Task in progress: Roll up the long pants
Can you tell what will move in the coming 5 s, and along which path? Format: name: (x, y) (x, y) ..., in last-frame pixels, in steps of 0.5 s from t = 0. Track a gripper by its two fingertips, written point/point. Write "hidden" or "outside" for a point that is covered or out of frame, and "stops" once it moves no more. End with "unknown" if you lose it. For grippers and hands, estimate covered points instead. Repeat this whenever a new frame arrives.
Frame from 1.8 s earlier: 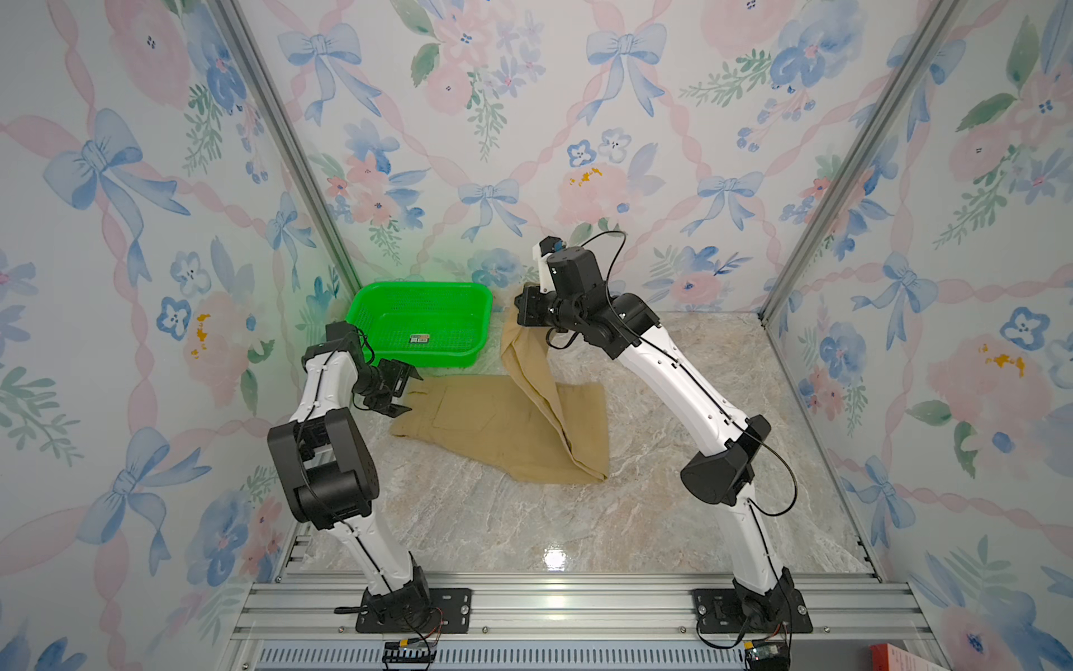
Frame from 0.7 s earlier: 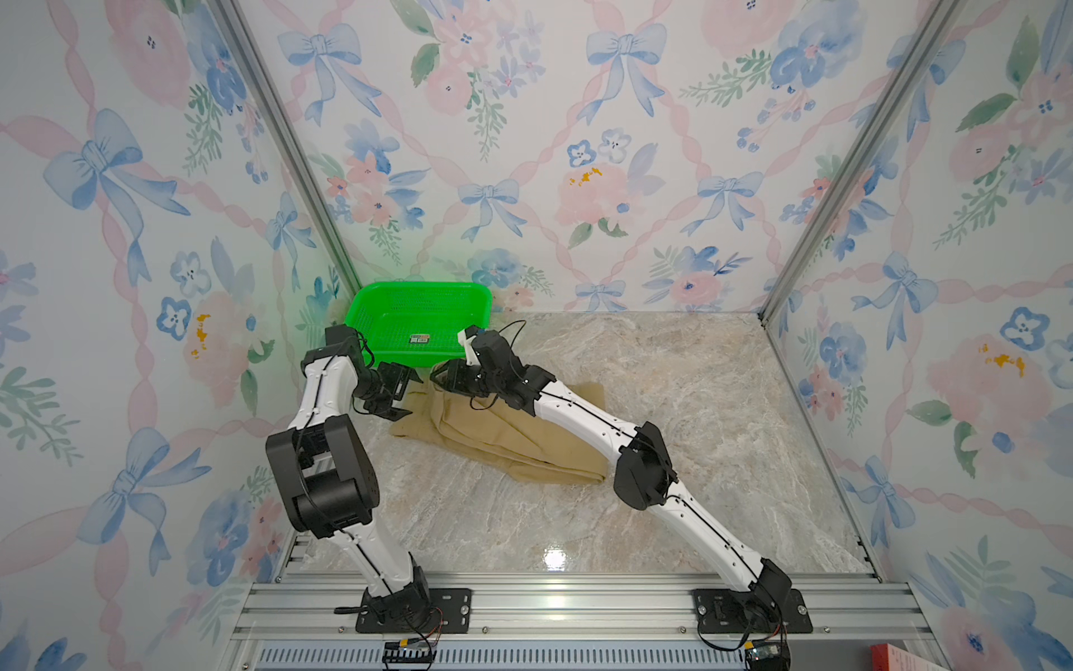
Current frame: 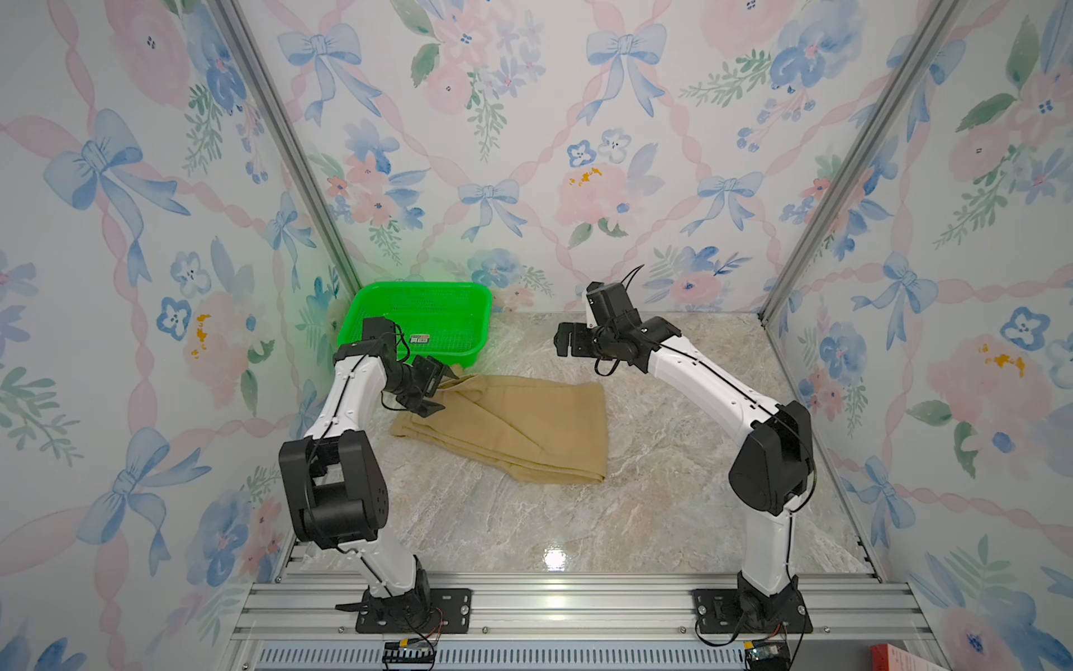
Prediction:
tan long pants: (511, 426) (511, 426) (513, 426) (554, 434) (608, 455) (622, 466) stops
robot's left gripper: (444, 405)/(457, 377) (470, 403)/(484, 377) (486, 388)/(501, 364) (528, 367)/(541, 349) (553, 379)/(568, 362) (553, 392)/(568, 375) (563, 402)/(578, 386) (576, 409)/(591, 393) (577, 406)/(598, 382) (586, 401)/(586, 401) (566, 352)/(566, 352)
robot's right gripper: (555, 340)/(593, 342) (589, 386)/(619, 390) (597, 393)/(598, 393) (645, 410)/(646, 410) (708, 451)/(709, 452) (649, 412)/(688, 430) (614, 417)/(652, 427) (619, 424)/(656, 436) stops

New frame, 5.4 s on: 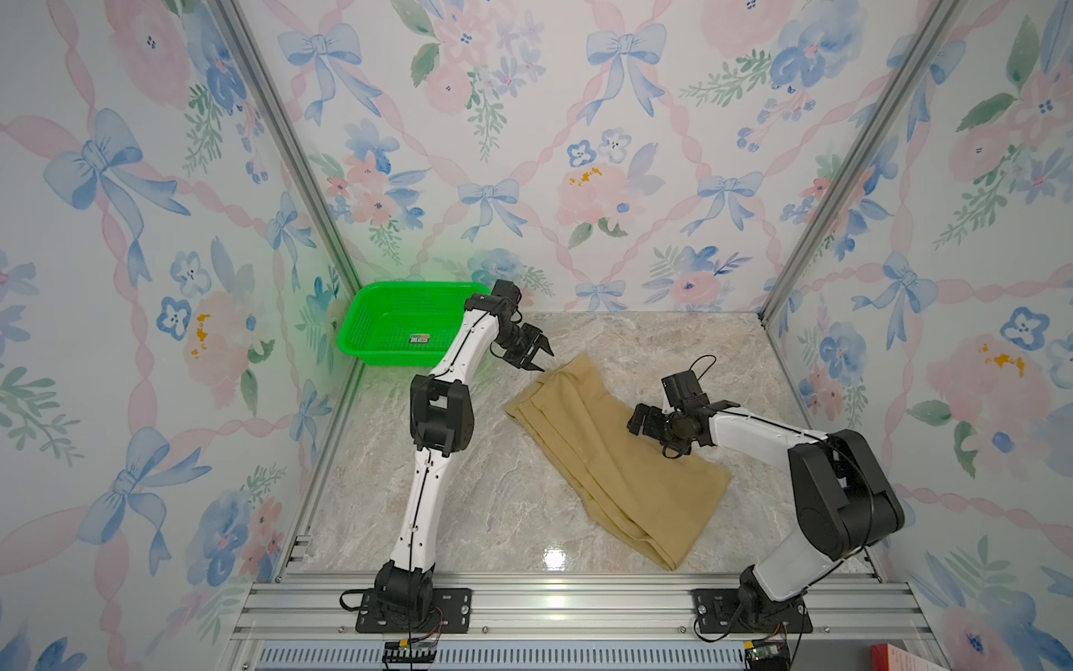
robot's left gripper: (545, 368)/(554, 354) (535, 409)/(547, 396) (540, 407)/(551, 395) (538, 416)/(549, 404) (536, 417)/(547, 406) (533, 420)/(548, 405) (535, 417)/(535, 417) (522, 416)/(522, 416) (508, 425)/(508, 425) (513, 395)/(522, 386) (562, 413)/(571, 405)
robot's right gripper: (630, 425)/(664, 440) (641, 426)/(678, 441) (641, 433)/(679, 446) (641, 437)/(679, 453) (640, 438)/(678, 454) (638, 439)/(675, 454) (637, 443)/(674, 458) (637, 448)/(674, 463) (637, 445)/(674, 460) (643, 441)/(684, 449) (653, 482)/(696, 482)

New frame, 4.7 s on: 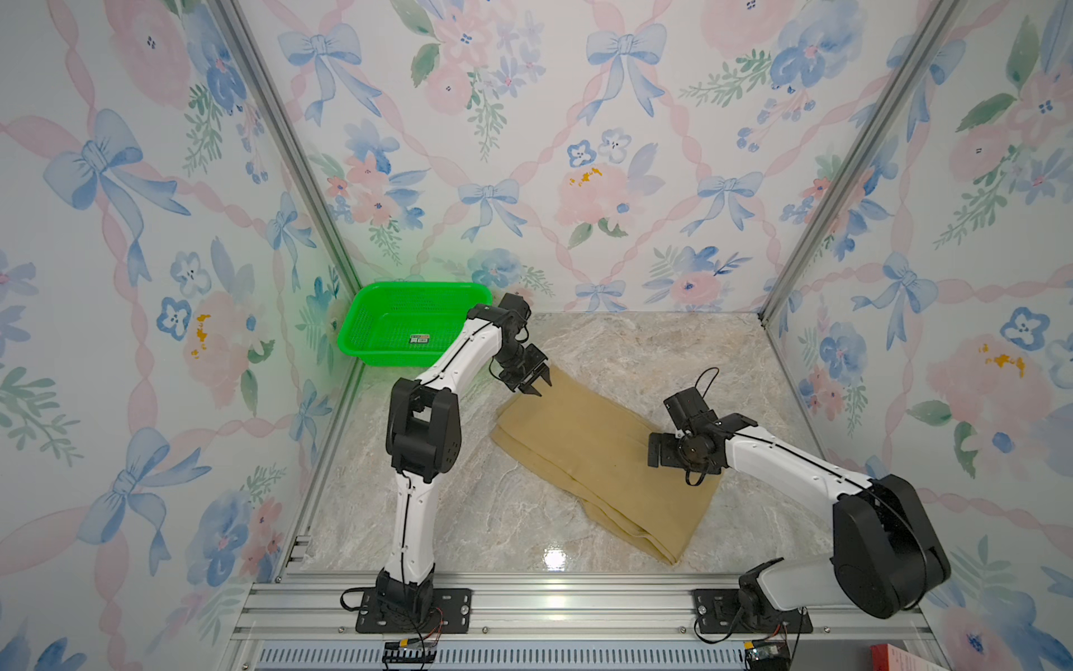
tan long pants: (607, 461) (607, 456) (575, 440) (575, 440) (575, 440) (575, 440) (575, 439) (573, 437) (552, 429) stops
robot's left gripper: (542, 394)/(551, 385) (565, 396)/(573, 387) (552, 338)/(558, 329) (538, 330)/(547, 321) (528, 378)/(536, 373) (513, 391)/(546, 366) (529, 416)/(559, 394) (532, 388)/(560, 366) (522, 356)/(545, 332) (518, 351)/(542, 321) (510, 487)/(530, 453)
robot's right gripper: (651, 455)/(694, 461) (635, 482)/(677, 477) (571, 467)/(608, 454) (589, 419)/(628, 410) (612, 420)/(650, 417) (613, 418)/(651, 416) (615, 442)/(653, 439) (606, 464)/(645, 457) (569, 476)/(608, 466) (564, 427)/(601, 413) (569, 409)/(606, 400)

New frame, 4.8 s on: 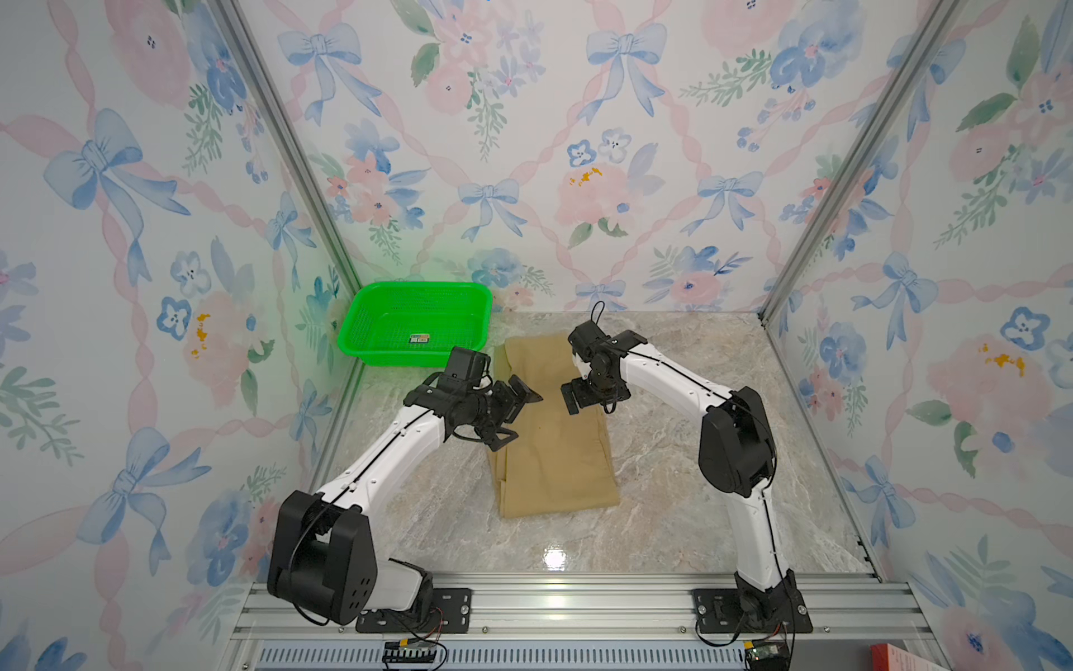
tan long pants: (552, 428) (552, 428) (552, 428) (552, 428) (552, 428) (551, 428) (540, 419) (532, 411) (531, 409) stops
robot's left gripper: (517, 432)/(540, 397) (508, 507)/(525, 473) (506, 530)/(524, 498) (510, 524)/(527, 493) (490, 528)/(511, 490) (512, 509)/(512, 509) (473, 472)/(473, 471) (476, 438)/(476, 437) (472, 444)/(472, 443) (462, 455)/(463, 454) (434, 455)/(451, 430)
robot's right gripper: (569, 409)/(605, 399) (568, 408)/(606, 400) (570, 415)/(607, 407) (572, 419)/(610, 411) (574, 420)/(612, 412) (575, 423)/(612, 414) (563, 433)/(599, 415) (532, 509)/(558, 471) (540, 506)/(558, 475) (543, 493)/(545, 491) (529, 477)/(530, 476)

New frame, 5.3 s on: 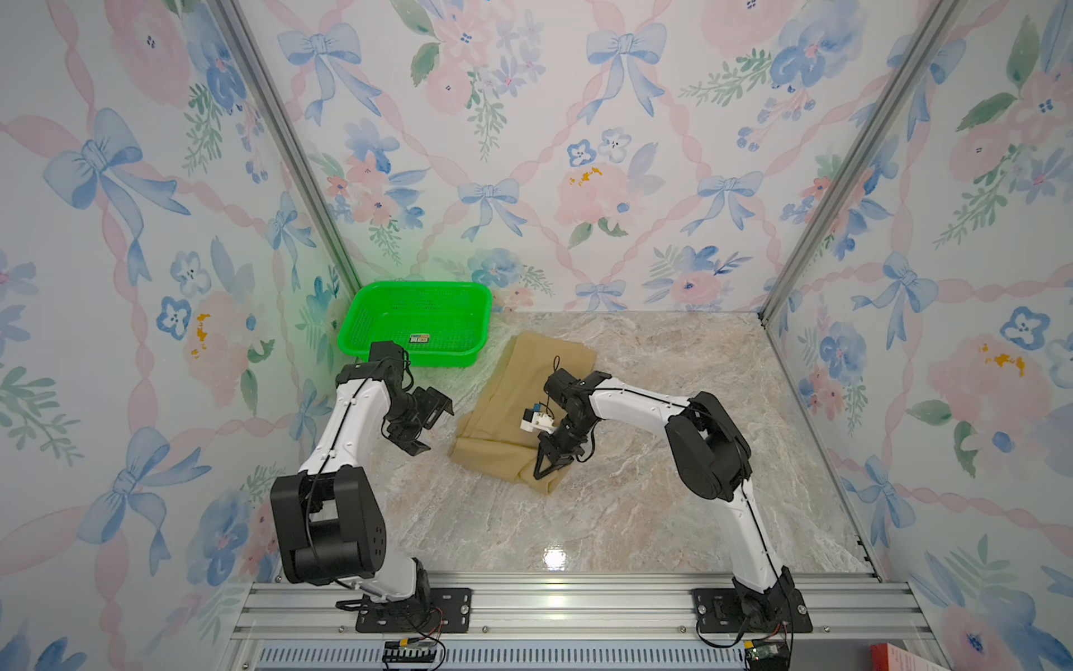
robot's left gripper: (431, 447)/(453, 415) (455, 489)/(475, 449) (470, 466)/(487, 433) (481, 446)/(482, 444) (478, 431)/(479, 429) (481, 435)/(482, 432) (471, 444)/(473, 441) (449, 464)/(458, 448) (440, 453)/(453, 430) (456, 452)/(466, 431) (475, 448)/(485, 429)
robot's right gripper: (537, 476)/(538, 476) (539, 468)/(540, 468) (536, 468)/(538, 468) (533, 471)/(543, 470) (533, 486)/(557, 448) (521, 491)/(540, 451) (529, 473)/(532, 468) (518, 487)/(520, 484) (522, 474)/(524, 474) stops

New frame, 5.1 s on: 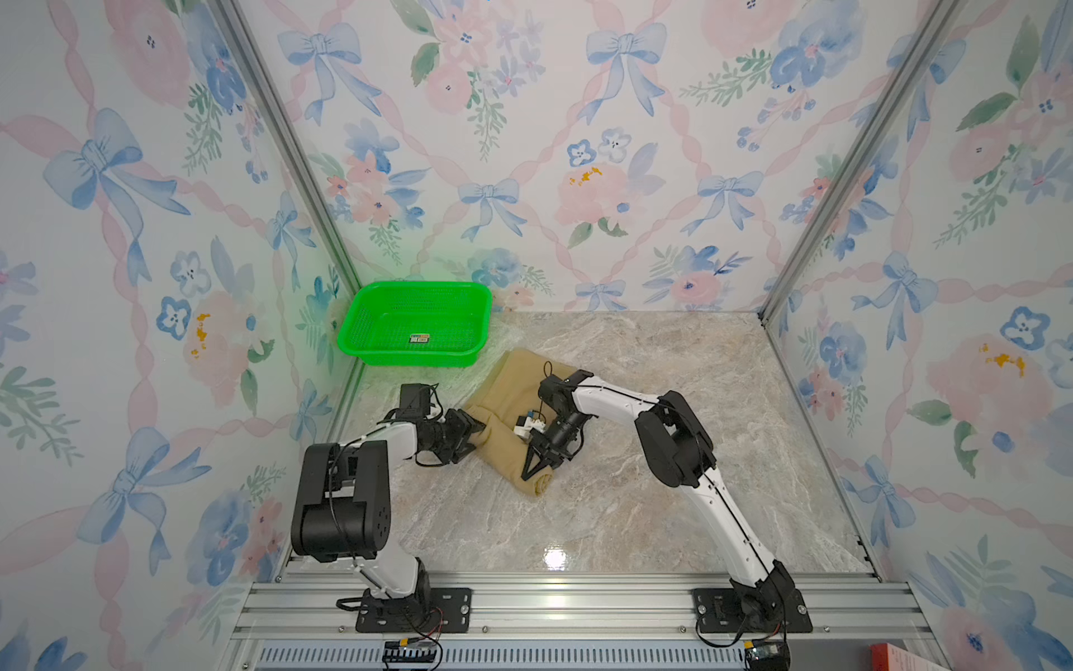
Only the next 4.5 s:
tan long pants: (520, 419) (518, 418) (516, 419) (515, 416) (513, 417) (509, 419) (498, 430) (491, 438) (495, 436) (498, 433)
robot's left gripper: (475, 447)/(486, 427) (480, 437)/(482, 434) (474, 445)/(477, 442) (464, 445)/(466, 441) (463, 439)/(465, 435) (461, 440)/(463, 435) (438, 467)/(452, 443) (438, 456)/(452, 429) (451, 455)/(460, 430) (464, 446)/(469, 435)
robot's right gripper: (523, 479)/(526, 481) (526, 475)/(531, 476) (511, 467)/(541, 438) (515, 504)/(536, 463) (512, 490)/(527, 451) (518, 477)/(520, 472) (504, 482)/(507, 478) (512, 485)/(516, 485) (509, 481)/(512, 483) (506, 478)/(512, 481)

